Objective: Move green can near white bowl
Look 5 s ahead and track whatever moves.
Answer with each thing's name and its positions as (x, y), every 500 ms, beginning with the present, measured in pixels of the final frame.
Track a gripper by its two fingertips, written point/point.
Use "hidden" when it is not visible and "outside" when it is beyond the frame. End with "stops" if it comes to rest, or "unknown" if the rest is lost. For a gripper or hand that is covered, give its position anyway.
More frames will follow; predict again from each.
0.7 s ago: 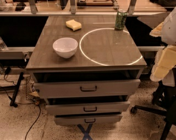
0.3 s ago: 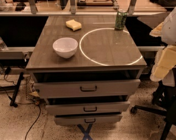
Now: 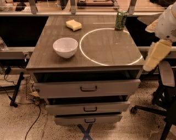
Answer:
green can: (121, 20) (121, 19) (121, 19) (121, 19) (121, 19) (121, 19) (121, 19) (121, 19) (119, 20) (118, 19) (115, 15)
robot gripper: (147, 68)/(146, 30) (132, 55)/(136, 23) (118, 42)/(127, 15) (119, 43)/(127, 16) (115, 37)/(124, 15) (112, 29)/(120, 14) (111, 26)/(119, 13) (110, 23)/(117, 13) (111, 22)/(116, 15) (113, 21)/(116, 16) (111, 18)/(114, 13)

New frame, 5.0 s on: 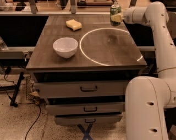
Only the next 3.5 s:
green can: (115, 15) (101, 20) (86, 25) (82, 30) (82, 35) (82, 40) (82, 41) (82, 41)
robot gripper: (111, 18)/(114, 13) (97, 23)/(100, 17) (83, 28)/(86, 20) (80, 33)/(83, 25) (80, 38)/(83, 30) (81, 44)/(83, 33) (86, 50)/(82, 32) (89, 48)/(88, 29)

